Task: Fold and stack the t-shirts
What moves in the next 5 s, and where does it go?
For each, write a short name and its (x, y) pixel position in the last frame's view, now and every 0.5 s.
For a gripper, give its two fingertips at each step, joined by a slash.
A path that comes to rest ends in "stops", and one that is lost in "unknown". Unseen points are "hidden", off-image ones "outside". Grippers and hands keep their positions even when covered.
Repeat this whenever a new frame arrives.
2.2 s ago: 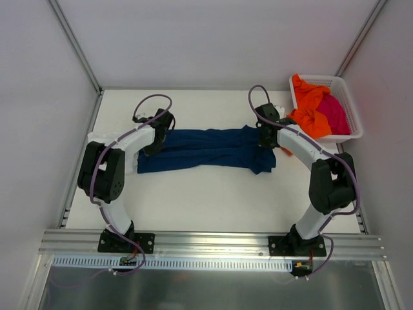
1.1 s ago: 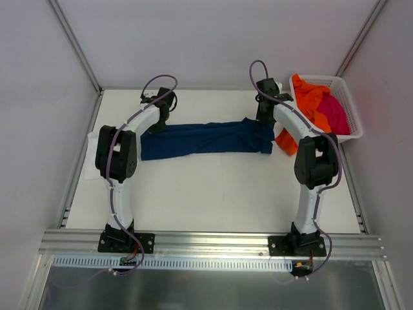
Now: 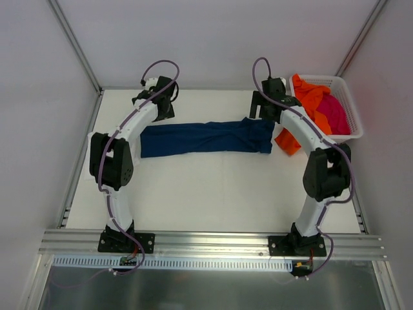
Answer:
robot's left gripper: (142, 122)/(163, 117) (153, 143)/(174, 141) (155, 149)/(175, 147) (154, 149)/(174, 147) (154, 150)/(174, 147) (149, 150)/(169, 146) (145, 151)/(165, 146) (143, 152)/(163, 147) (140, 154)/(160, 149) (148, 139)/(169, 135) (146, 150)/(167, 148)
robot's right gripper: (256, 116)/(277, 118) (256, 139)/(278, 140) (258, 153)/(276, 154) (258, 154)/(272, 154) (266, 150)/(272, 150) (275, 149)/(275, 149) (284, 138)/(284, 138) (295, 137)/(296, 137) (287, 136)/(296, 137) (255, 127)/(265, 130) (251, 140)/(251, 140)

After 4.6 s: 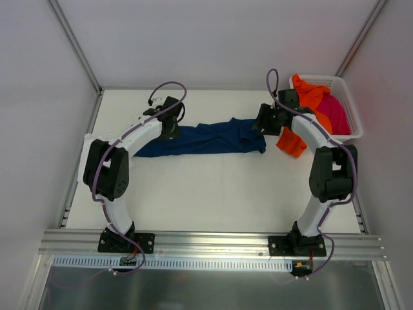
navy blue t-shirt: (205, 139) (205, 139) (205, 139) (205, 139) (205, 139) (205, 140) (205, 146) (208, 156) (218, 168) (228, 175) (226, 174)
robot's left gripper: (148, 140)/(169, 137) (146, 150)/(167, 148) (147, 152)/(167, 149) (147, 152)/(167, 149) (147, 152)/(167, 150) (147, 155)/(168, 152) (151, 164)/(173, 161) (163, 179)/(185, 177) (185, 198)/(207, 197) (204, 210)/(227, 211) (199, 202)/(223, 204)
robot's right gripper: (253, 130)/(262, 133) (251, 139)/(251, 139) (251, 141)/(268, 140) (260, 128)/(262, 127) (248, 136)/(248, 136) (256, 137)/(256, 137) (256, 139)/(256, 139) (258, 135)/(258, 135) (260, 130)/(260, 130) (259, 129)/(259, 129) (254, 123)/(254, 123)

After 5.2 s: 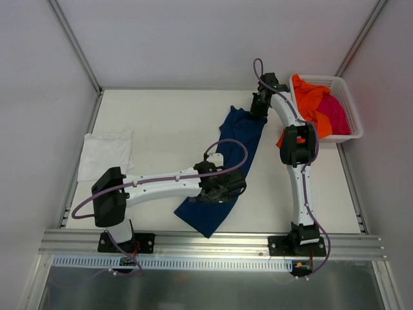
navy blue t-shirt: (225, 172) (224, 165) stops
robot's left gripper: (198, 197)/(223, 198) (190, 193)/(215, 194) (182, 187)/(207, 187) (185, 193)/(191, 193) (198, 205)/(199, 205) (204, 210)/(205, 210) (207, 217)/(208, 217) (220, 221)/(221, 221) (228, 224)/(229, 224) (216, 222)/(217, 222) (220, 223)/(221, 223)
robot's right gripper: (251, 119)/(251, 119) (240, 102)/(240, 102) (246, 83)/(249, 85) (248, 116)/(248, 116) (247, 122)/(247, 122) (246, 125)/(246, 125) (243, 125)/(243, 125) (241, 124)/(241, 124) stops

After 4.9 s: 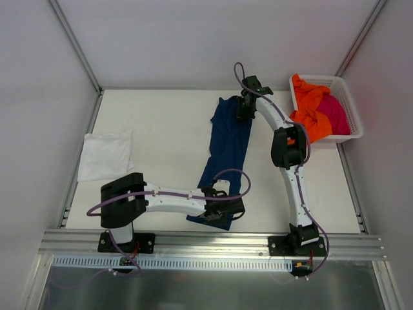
robot's left gripper: (217, 223)/(217, 223) (231, 224)/(232, 224) (231, 226)/(232, 226) (231, 235)/(232, 235) (207, 174)/(233, 181) (178, 174)/(201, 178) (191, 197)/(208, 203) (193, 206)/(208, 211) (196, 212)/(208, 216) (197, 215)/(209, 220) (201, 218)/(213, 223)
robot's right gripper: (240, 122)/(240, 122) (240, 122)/(240, 122) (240, 122)/(240, 122) (240, 121)/(240, 121) (231, 101)/(248, 102) (251, 116)/(273, 114) (256, 187)/(278, 189) (245, 216)/(267, 216) (239, 215)/(262, 216) (237, 218)/(259, 220) (232, 217)/(254, 218)

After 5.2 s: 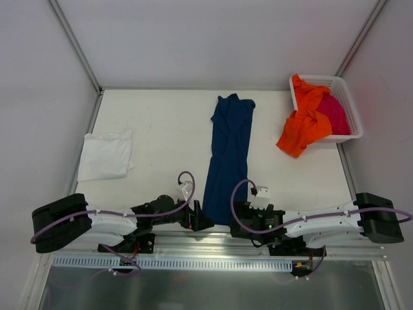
navy blue t-shirt: (229, 160) (229, 160) (230, 160) (230, 160) (230, 160) (230, 160) (230, 160) (231, 156) (231, 147) (231, 141) (231, 136)
robot's left gripper: (202, 218)/(214, 223) (203, 218)/(213, 223) (205, 221)/(206, 221) (207, 221)/(209, 222) (206, 217)/(217, 221) (212, 219)/(215, 221) (213, 221)/(214, 222) (213, 211)/(215, 212) (212, 190)/(213, 190) (216, 164)/(217, 164) (216, 142)/(218, 143)
robot's right gripper: (232, 216)/(253, 218) (230, 214)/(246, 216) (236, 218)/(239, 218) (238, 219)/(239, 219) (238, 219)/(239, 219) (238, 219)/(239, 219) (240, 219)/(240, 219) (241, 211)/(242, 211) (244, 190)/(244, 190) (245, 168)/(246, 168) (244, 146)/(245, 146)

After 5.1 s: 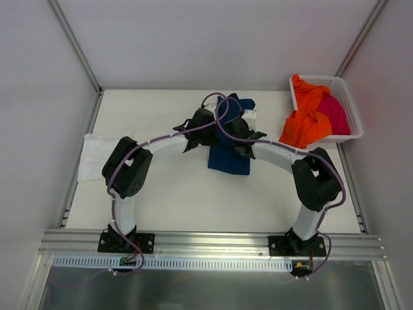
navy blue t-shirt: (231, 135) (233, 132) (232, 132) (232, 132) (232, 132) (232, 133) (226, 152) (224, 169) (224, 174) stops
robot's left gripper: (217, 141)/(218, 141) (212, 138)/(224, 139) (212, 116)/(228, 117) (214, 131)/(215, 131) (223, 143)/(223, 143) (221, 163)/(221, 163) (213, 180)/(213, 180) (202, 197)/(203, 197) (209, 180)/(210, 180) (214, 177)/(214, 177) (211, 171)/(211, 171)
robot's right gripper: (244, 144)/(245, 144) (245, 139)/(246, 139) (240, 114)/(259, 116) (249, 128)/(249, 128) (241, 145)/(241, 145) (237, 159)/(237, 159) (230, 176)/(230, 176) (229, 205)/(230, 205) (234, 181)/(240, 180) (235, 178)/(241, 178) (230, 178)/(230, 178)

